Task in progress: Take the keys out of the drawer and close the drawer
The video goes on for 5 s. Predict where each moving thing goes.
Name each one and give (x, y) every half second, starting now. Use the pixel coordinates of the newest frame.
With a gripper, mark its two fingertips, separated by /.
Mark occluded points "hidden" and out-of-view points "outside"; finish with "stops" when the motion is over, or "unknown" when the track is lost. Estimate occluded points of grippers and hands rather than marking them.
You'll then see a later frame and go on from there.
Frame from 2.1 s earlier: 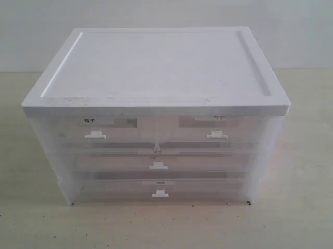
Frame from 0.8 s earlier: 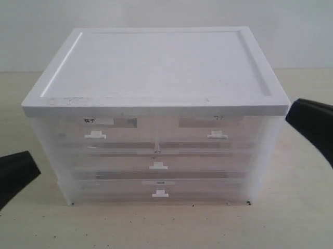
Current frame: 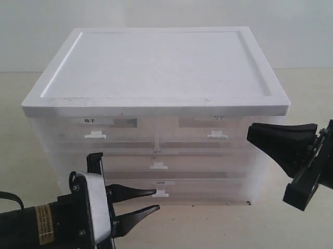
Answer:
bunch of keys with blue fob: hidden hidden hidden hidden hidden hidden (146, 153) (147, 161) (147, 162) (147, 162) hidden
wide translucent plastic drawer: (158, 131) (158, 131) (158, 131) (158, 131) (158, 136) (158, 148) (158, 164) (158, 174) stops
robot's left gripper: (158, 190)/(161, 206) (166, 164)/(170, 180) (167, 166)/(167, 181) (163, 164)/(163, 178) (161, 166)/(161, 169) (164, 188)/(163, 190) (161, 221)/(161, 224) (163, 244)/(163, 247) outside (166, 154)/(186, 191) (176, 195)/(184, 239)

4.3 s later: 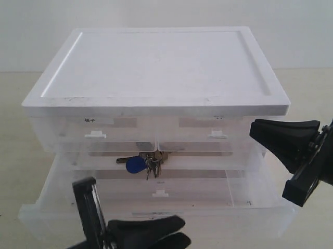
bunch of keys with blue fob: (147, 162) hidden hidden hidden hidden (150, 192) (149, 194) (149, 193) (147, 189) (145, 184) (144, 179)
wide translucent plastic drawer: (158, 175) (158, 175) (158, 175) (158, 179) (156, 193) (154, 210) (154, 211) (154, 211) (149, 209) (144, 207) (143, 204)
robot's left gripper: (183, 222)/(186, 235) (191, 194)/(204, 245) (172, 193)/(176, 233) (172, 216)/(173, 221) (171, 233)/(171, 238) outside (170, 195)/outside (164, 174)/(183, 212) (154, 169)/(172, 202) (150, 156)/(171, 189) (128, 157)/(148, 186)

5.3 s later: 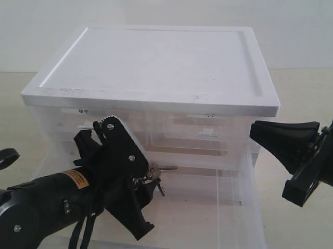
bunch of keys with blue fob: (145, 177) (145, 178) (144, 179) (144, 179) (142, 178) (142, 178) (144, 179) (144, 179) (107, 140) (71, 100) (32, 100)
robot's left gripper: (137, 154)/(157, 183) (147, 169)/(154, 178) (151, 170)/(156, 176) (114, 154)/(145, 180) (121, 159)/(151, 183) (131, 166)/(163, 193) (144, 167)/(161, 181) (147, 177)/(157, 189) (142, 151)/(150, 161) (81, 79)/(90, 88) outside/(12, 86)

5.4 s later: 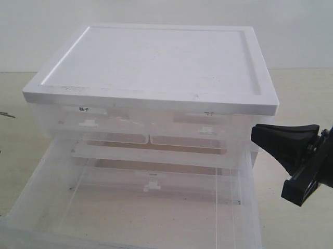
bunch of keys with blue fob: (2, 115) (7, 151) (20, 166) (26, 164) (32, 179) (37, 193) (40, 199) stops
wide translucent plastic drawer: (142, 199) (142, 199) (142, 199) (142, 199) (142, 199) (142, 199) (142, 195) (145, 176) (149, 156) (150, 149) (153, 135)
robot's left gripper: outside outside/(7, 146) (16, 154)/(27, 154) (24, 141)/(38, 141) (30, 139)/(36, 140) outside outside (153, 212)/(154, 216) (153, 201)/(155, 205) (145, 203)/(146, 205) (148, 160)/(150, 162)
robot's right gripper: (249, 130)/(249, 130) (249, 130)/(249, 130) (249, 130)/(249, 130) (249, 130)/(249, 130) (249, 130)/(249, 130) (248, 130)/(248, 130) (248, 129)/(248, 129) (245, 129)/(245, 129) (244, 131)/(244, 131) stops

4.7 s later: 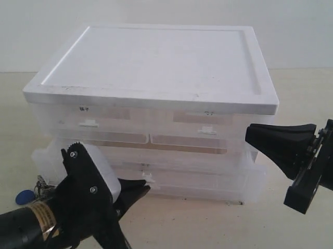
bunch of keys with blue fob: (40, 199) (40, 199) (40, 199) hidden hidden (40, 199) (40, 199) (40, 199) (40, 199) (47, 201) (70, 217)
wide translucent plastic drawer: (152, 141) (154, 132) (155, 128) (156, 124) stops
robot's left gripper: (147, 184)/(149, 186) (144, 155)/(146, 157) (152, 182)/(153, 185) (157, 165)/(159, 167) (101, 158)/(103, 160) (33, 181)/(41, 184) (23, 196)/(55, 208) (28, 190)/(59, 199) (34, 195)/(50, 199) (53, 206)/(56, 207) (69, 235)/(72, 237)

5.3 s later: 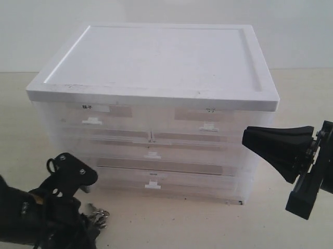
bunch of keys with blue fob: (89, 223) (137, 210) (157, 212) (167, 210) hidden hidden hidden hidden (165, 210) stops
robot's left gripper: (94, 231)/(97, 233) (142, 213)/(144, 216) (162, 208)/(164, 211) (166, 205)/(168, 208) (161, 194)/(167, 203) (201, 226)/(207, 238) (189, 211)/(194, 221) (199, 193)/(202, 200) (20, 115)/(21, 121) outside outside
robot's right gripper: (239, 134)/(239, 134) (239, 134)/(239, 134) (239, 134)/(239, 134) (239, 134)/(239, 134) (240, 135)/(240, 135) (241, 136)/(241, 136) (242, 136)/(242, 136) (240, 134)/(240, 134) (281, 103)/(281, 103) outside outside

